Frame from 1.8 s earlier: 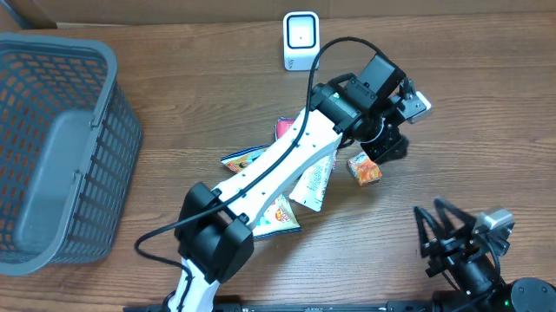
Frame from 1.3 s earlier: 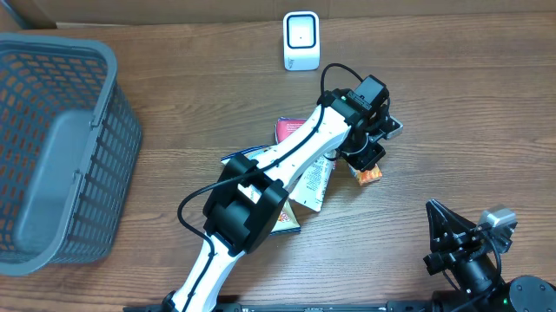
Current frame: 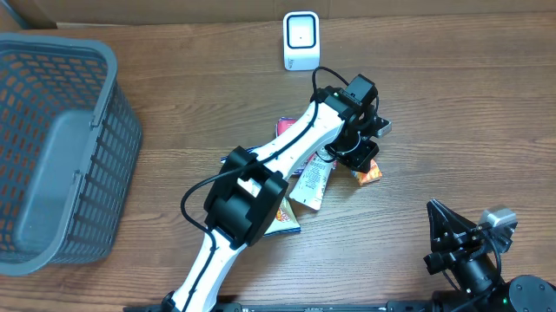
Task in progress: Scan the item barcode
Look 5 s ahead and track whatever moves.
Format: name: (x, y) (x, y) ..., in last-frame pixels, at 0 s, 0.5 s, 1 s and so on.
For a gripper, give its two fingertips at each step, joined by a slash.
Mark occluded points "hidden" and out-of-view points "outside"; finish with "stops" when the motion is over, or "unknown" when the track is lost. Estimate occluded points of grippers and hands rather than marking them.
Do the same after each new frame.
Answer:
robot's left gripper: (366, 169)/(366, 169) (363, 174)/(363, 174) (379, 141)/(379, 141) (238, 29)/(261, 34) (174, 31)/(211, 34) (174, 45)/(213, 48) (174, 53)/(213, 56) (174, 55)/(214, 58) (169, 57)/(210, 61) (165, 57)/(209, 61) (164, 58)/(209, 61)
robot's right gripper: (430, 202)/(430, 202) (430, 202)/(430, 202) (400, 214)/(441, 195) (411, 198)/(440, 190) (402, 127)/(426, 161) (366, 118)/(398, 148) (364, 140)/(388, 173) (363, 153)/(386, 185) (361, 156)/(383, 189) (358, 161)/(375, 195) (363, 158)/(376, 193)

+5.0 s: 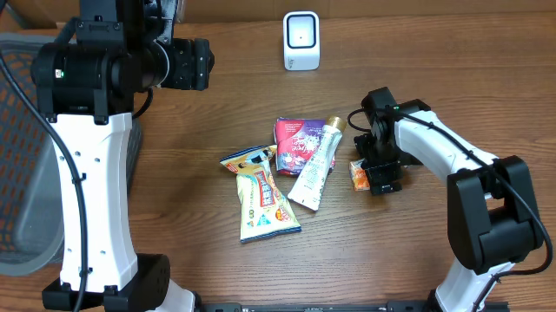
small orange packet: (364, 175) (365, 176) (365, 177) (363, 190) (358, 200) (345, 194) (343, 178) (346, 132) (335, 48) (323, 17) (309, 21)
robot's left gripper: (164, 58)/(209, 61) (164, 58)/(210, 62) (164, 59)/(210, 62) (163, 60)/(210, 63) (162, 65)/(211, 69) (161, 66)/(212, 70) (159, 66)/(213, 70) (150, 66)/(205, 70) stops
robot's right gripper: (363, 158)/(376, 193) (353, 158)/(367, 192) (358, 168)/(367, 191) (357, 184)/(373, 203) (343, 194)/(362, 215) (332, 186)/(347, 210) (330, 173)/(342, 190) (338, 118)/(354, 128) (333, 42)/(352, 43) (307, 4)/outside (305, 13)/(328, 8)

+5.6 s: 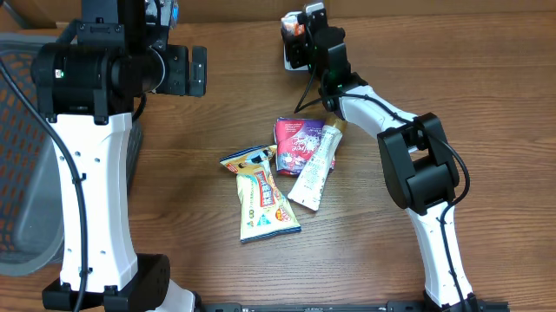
small orange packet: (293, 25) (296, 28) (305, 32) hidden hidden (543, 189) stops
robot's right gripper: (286, 30)/(306, 23) (288, 31)/(308, 23) (318, 30)/(343, 22) (502, 112)/(532, 126) (544, 155)/outside (461, 97)/(497, 123) (343, 154)/(388, 147) (321, 213)/(362, 193) (324, 218)/(351, 188) (321, 238)/(330, 203) (313, 236)/(314, 203)

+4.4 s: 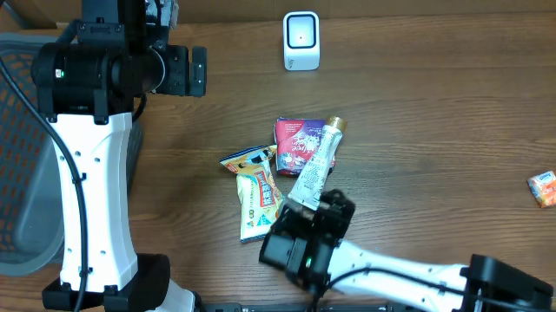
white tube with gold cap: (318, 165) (318, 165) (318, 165) (319, 162) (321, 163) (321, 163) (321, 163) (322, 162) (326, 159) (332, 163) (337, 170)
pink and purple pack: (304, 146) (304, 146) (304, 146) (305, 145) (304, 147) (303, 147) (303, 147) (303, 147) (307, 138) (311, 131) (311, 127)
yellow snack bag: (261, 192) (261, 192) (261, 192) (261, 192) (261, 192) (261, 192) (261, 192) (260, 191) (258, 186) (264, 183) (268, 182)
robot's right gripper: (325, 230)/(338, 195) (317, 240)/(319, 206) (312, 212)/(315, 180) (307, 200)/(307, 199) (310, 215)/(310, 215) (279, 238)/(302, 205) (319, 229)/(330, 211) (319, 216)/(322, 198) (314, 189)/(314, 188) (326, 193)/(326, 193) (302, 228)/(309, 219)

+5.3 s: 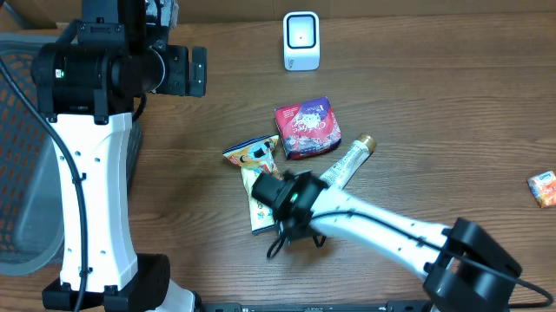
white tube with gold cap: (337, 176) (337, 176) (337, 176) (337, 176) (339, 176) (336, 176) (325, 168) (317, 141) (291, 139) (258, 152) (249, 166)
robot's right gripper: (292, 233)/(333, 218) (317, 168)/(356, 186) (344, 135)/(373, 161) (356, 140)/(372, 153) (355, 150)/(367, 159) (359, 159)/(362, 160) (310, 154)/(313, 156) (308, 107)/(311, 107) (274, 110)/(276, 109) (243, 138)/(242, 134) (226, 168)/(225, 161)

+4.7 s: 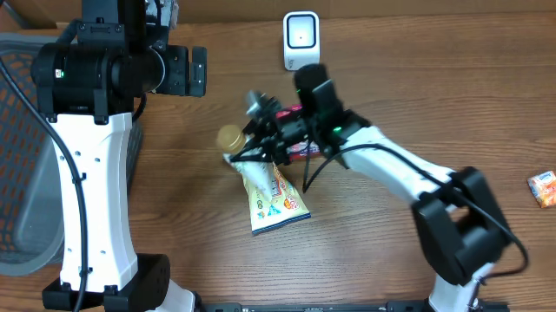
white tube with gold cap: (249, 164) (249, 168) (251, 173) (273, 164) (276, 164) (277, 164) (281, 159) (268, 236) (258, 248) stops
yellow snack bag: (268, 184) (271, 182) (273, 182) (293, 180) (296, 179) (296, 179) (300, 176) (321, 189) stops
robot's left gripper: (146, 66)/(202, 70) (146, 66)/(202, 70) (146, 66)/(202, 70) (146, 66)/(202, 70) (147, 54)/(203, 58) (174, 72)/(225, 79) (221, 116)/(258, 121) (241, 142)/(272, 147) (210, 120)/(245, 127) (207, 123)/(243, 129) (202, 129)/(239, 134)
robot's right gripper: (230, 156)/(229, 152) (230, 163)/(229, 159) (235, 167)/(232, 162) (261, 154)/(259, 150) (263, 155)/(261, 150) (265, 154)/(263, 149) (274, 150)/(268, 139) (292, 138)/(286, 125) (296, 153)/(308, 145) (314, 179)/(333, 168) (294, 248)/(314, 236)

